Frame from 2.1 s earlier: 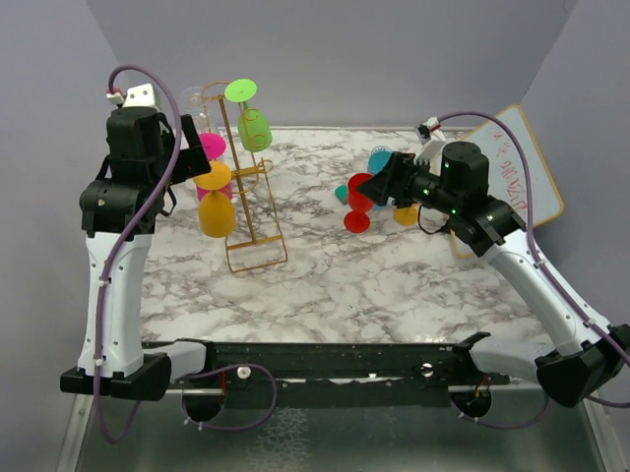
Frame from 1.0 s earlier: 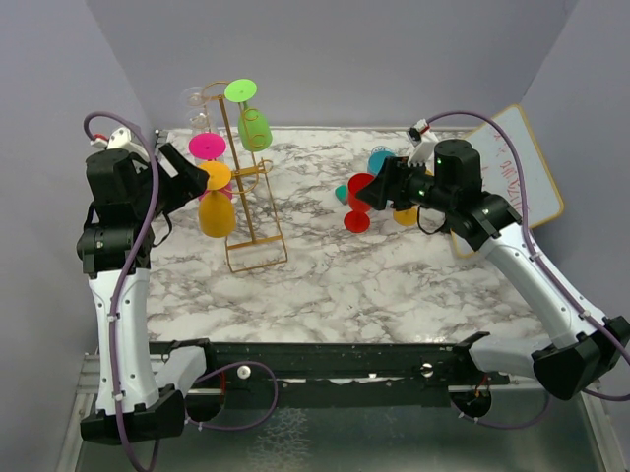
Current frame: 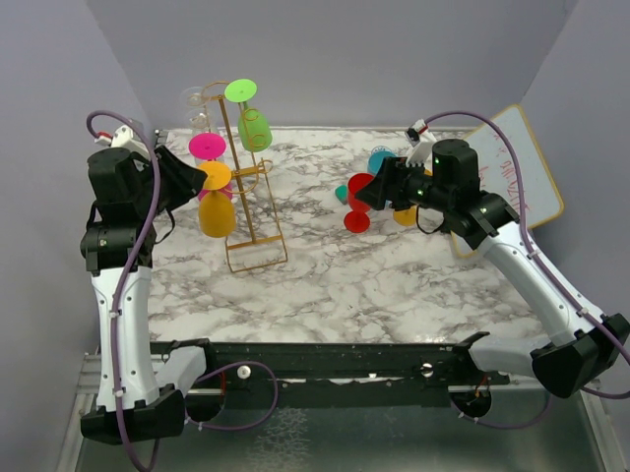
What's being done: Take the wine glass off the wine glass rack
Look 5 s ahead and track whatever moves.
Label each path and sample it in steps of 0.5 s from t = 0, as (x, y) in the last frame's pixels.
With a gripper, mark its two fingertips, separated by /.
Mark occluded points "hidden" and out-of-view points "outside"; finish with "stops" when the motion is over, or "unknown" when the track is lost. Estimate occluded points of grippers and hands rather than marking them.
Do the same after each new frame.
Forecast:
orange plastic wine glass: (216, 203) (212, 202) (209, 201) (199, 195) (190, 193) (176, 191) (158, 192) (186, 210) (222, 243) (243, 252) (249, 246)
robot's left gripper: (193, 178)/(204, 172) (196, 177)/(204, 173) (198, 174)/(201, 172) (198, 170)/(198, 170) (192, 167)/(192, 167) (182, 166)/(182, 166) (168, 167)/(168, 167) (193, 190)/(193, 190) (231, 233)/(231, 233) (244, 238)/(244, 238) (249, 231)/(249, 231)
robot's right gripper: (356, 194)/(375, 192) (354, 197)/(373, 196) (353, 200)/(372, 199) (352, 200)/(371, 199) (352, 200)/(371, 200) (352, 200)/(371, 200) (352, 202)/(371, 201) (354, 206)/(373, 205) (365, 215)/(384, 213) (362, 225)/(381, 223) (334, 236)/(336, 234)

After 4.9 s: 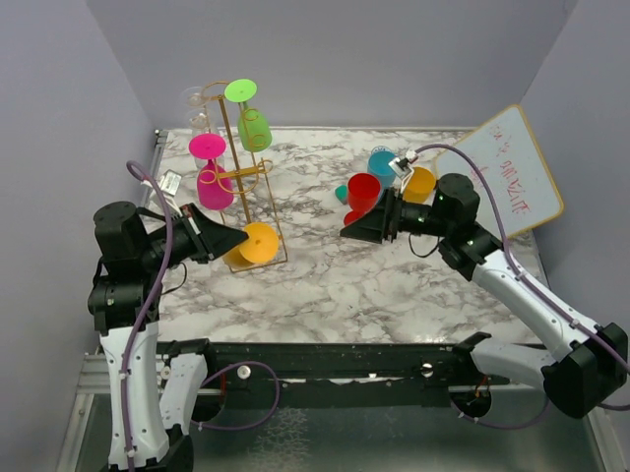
orange plastic wine glass: (249, 247) (250, 241) (253, 235) (271, 236) (310, 235) (325, 233) (319, 233) (328, 245) (344, 256) (349, 258) (353, 259)
robot's left gripper: (248, 232)/(248, 232) (249, 223)/(249, 223) (250, 222)/(250, 222) (253, 221)/(263, 221) (301, 231)/(313, 236) (319, 233)/(324, 235) (321, 236)/(321, 236) (325, 273)/(325, 273) (325, 294)/(325, 294) stops
robot's right gripper: (341, 232)/(345, 229) (296, 236)/(297, 236) (271, 232)/(272, 232) (285, 236)/(285, 236) (334, 225)/(334, 225) (338, 236)/(338, 236) (337, 237)/(339, 235) (371, 201)/(382, 194) (371, 220)/(371, 211) (370, 232)/(365, 227) (371, 235)/(368, 232)

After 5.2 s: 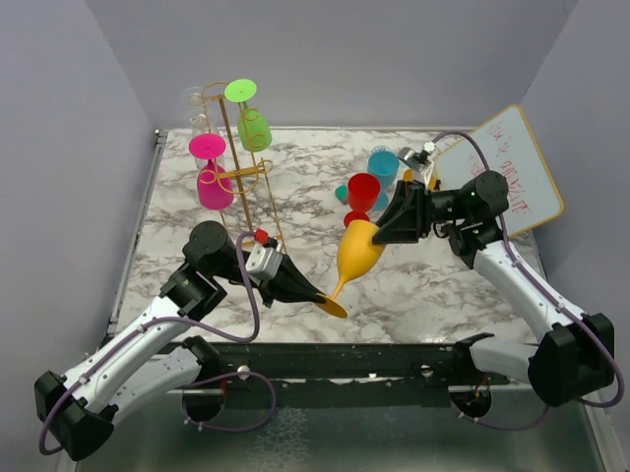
orange plastic wine glass: (354, 260) (353, 253) (361, 247) (380, 240) (388, 228) (397, 217) stops
robot's left gripper: (327, 297)/(327, 297) (328, 281)/(323, 308) (315, 259)/(319, 302) (313, 251)/(322, 290) (308, 249)/(319, 288) (294, 232)/(312, 269) (276, 217)/(303, 246) (273, 211)/(304, 235) (259, 168)/(298, 181) (186, 142)/(229, 138) (162, 153)/(190, 142)
robot's right gripper: (372, 240)/(368, 236) (371, 243)/(371, 243) (363, 236)/(363, 236) (379, 230)/(379, 230) (393, 211)/(393, 211) (391, 206)/(391, 206) (387, 208)/(390, 207) (380, 202)/(392, 200) (374, 194)/(387, 192) (368, 200)/(381, 198) (367, 205)/(379, 203)

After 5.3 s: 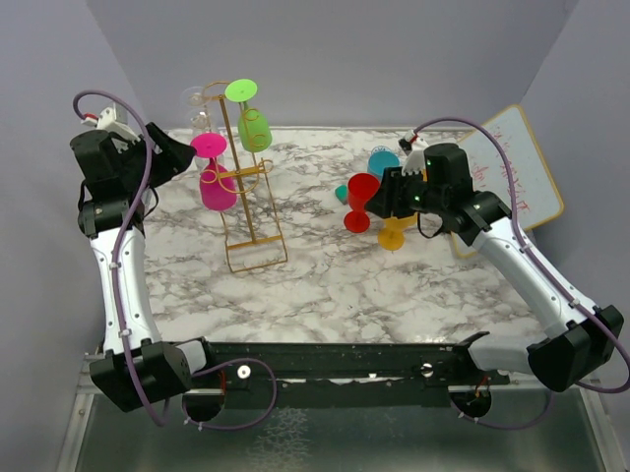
pink plastic wine glass: (216, 177) (215, 175) (215, 175) (215, 174) (209, 172) (202, 170) (197, 170) (193, 169) (188, 167) (183, 164) (175, 161)
robot's left gripper: (172, 159)/(193, 147) (178, 152)/(194, 144) (191, 149)/(199, 144) (195, 147)/(198, 145) (197, 146)/(197, 145) (194, 145)/(194, 145) (191, 146)/(191, 146) (187, 145)/(187, 145) (182, 146)/(182, 146) (180, 141)/(180, 141) (174, 137)/(174, 137)
robot's right gripper: (366, 206)/(378, 204) (364, 208)/(376, 206) (363, 209)/(376, 207) (363, 210)/(376, 208) (363, 210)/(376, 209) (363, 211)/(375, 210) (362, 211)/(375, 210) (360, 213)/(373, 212) stops

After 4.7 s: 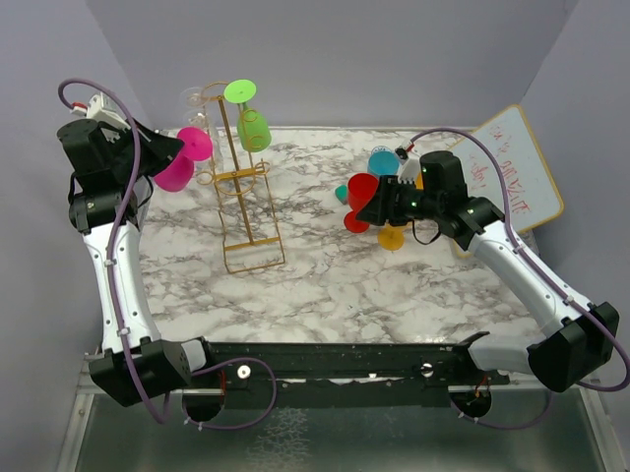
pink plastic wine glass: (181, 163) (170, 159) (140, 173) (157, 189) (195, 205) (231, 224) (259, 234) (273, 235) (287, 235) (291, 239) (293, 237)
robot's left gripper: (180, 140)/(180, 140) (173, 138)/(173, 138) (153, 157)/(153, 157) (171, 172)/(171, 172) (207, 188)/(207, 188) (236, 214)/(236, 214) (262, 232)/(262, 232) (275, 232)/(275, 232) (284, 230)/(284, 230) (288, 231)/(290, 233) (290, 236)/(291, 237)
robot's right gripper: (357, 216)/(369, 216) (357, 216)/(369, 216) (357, 216)/(369, 215) (356, 217)/(368, 215) (360, 223)/(372, 222) (361, 226)/(373, 226) (360, 228)/(372, 229) (347, 225)/(353, 224) (312, 251)/(312, 246) (305, 243)/(305, 243) (307, 242)/(307, 242)

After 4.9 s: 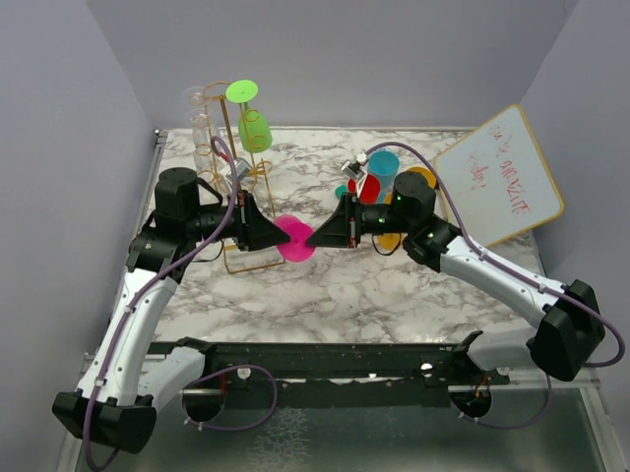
pink plastic wine glass: (292, 237) (293, 235) (297, 238) (324, 252) (342, 259) (345, 260) (346, 260) (348, 260) (348, 256) (362, 245) (360, 242)
robot's left gripper: (289, 235)/(291, 237) (297, 245)/(298, 245) (300, 248)/(300, 248) (315, 282)/(315, 282) (326, 297)/(326, 297) (321, 303)/(321, 303) (321, 304)/(321, 305) (322, 294)/(320, 307) (317, 259)/(322, 299) (307, 231)/(326, 264) (301, 227)/(325, 256)
robot's right gripper: (306, 242)/(306, 242) (308, 243)/(308, 243) (314, 245)/(320, 232) (342, 213)/(351, 208) (348, 234)/(345, 227) (350, 235)/(347, 232) (352, 235)/(350, 234) (354, 235)/(353, 234) (352, 239)/(351, 238) (359, 232)/(359, 232) (354, 235)/(355, 234)

